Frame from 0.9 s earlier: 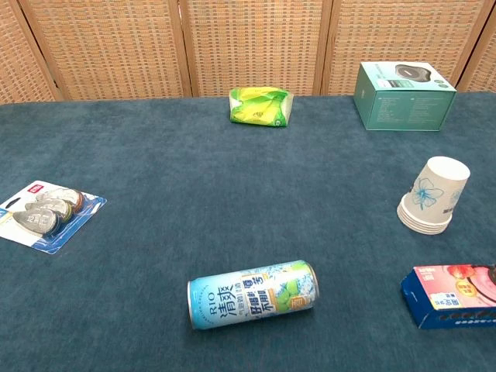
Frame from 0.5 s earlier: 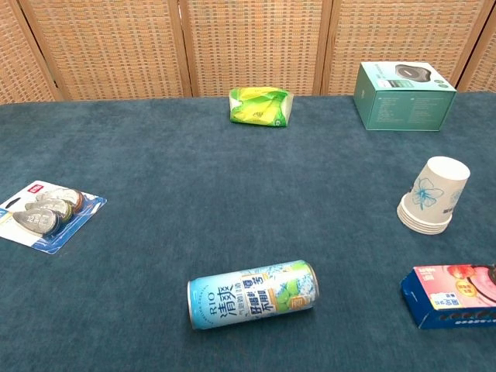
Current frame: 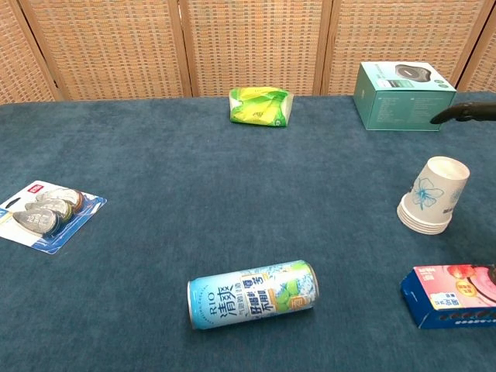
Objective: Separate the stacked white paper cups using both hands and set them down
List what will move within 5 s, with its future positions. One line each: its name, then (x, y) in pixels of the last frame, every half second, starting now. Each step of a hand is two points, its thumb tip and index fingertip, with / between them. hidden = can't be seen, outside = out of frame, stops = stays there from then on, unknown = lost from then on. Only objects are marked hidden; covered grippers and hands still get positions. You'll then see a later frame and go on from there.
white paper cups with blue flower: (434, 193) (434, 193) (432, 193) (429, 190) (383, 155) (319, 104) (290, 81) (281, 77) (286, 79) (292, 81) (295, 83)
white paper cups with green flower: (432, 198) (432, 198) (430, 197) (425, 195) (377, 159) (310, 107) (281, 83) (271, 78) (276, 80) (283, 81) (286, 82)
left robot hand: outside outside outside outside outside (91, 63)/(109, 0) (165, 68)/(185, 3) (222, 78)/(240, 20) (240, 72)/(256, 31) (248, 58)/(255, 40) (251, 57)/(255, 47)
right robot hand: (494, 175)/(431, 122) (449, 198)/(402, 150) (444, 203)/(404, 163) (436, 202)/(414, 172) (390, 157)/(376, 134) (321, 94)/(322, 86) (293, 62)/(300, 71) (284, 54)/(290, 68) (289, 58)/(295, 71) (297, 63)/(302, 75) (301, 67)/(306, 78)

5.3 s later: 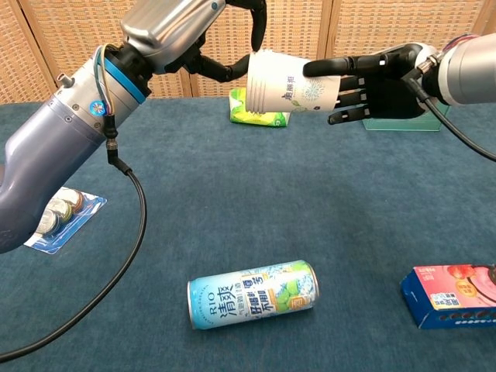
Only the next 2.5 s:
white paper cups with blue flower: (297, 84) (320, 79) (353, 95) (382, 126) (410, 148) (453, 174)
white paper cups with green flower: (288, 83) (254, 73) (172, 64) (111, 122) (96, 165) (111, 176)
left robot hand: (253, 57)/(256, 50) (222, 46)/(224, 38) (138, 37)/(140, 29) (90, 95)/(93, 89) (85, 133)/(105, 122) (76, 120)/(110, 71)
right robot hand: (303, 70)/(308, 80) (324, 66)/(330, 77) (356, 84)/(358, 83) (386, 125)/(379, 106) (416, 157)/(400, 131) (450, 162)/(404, 104)

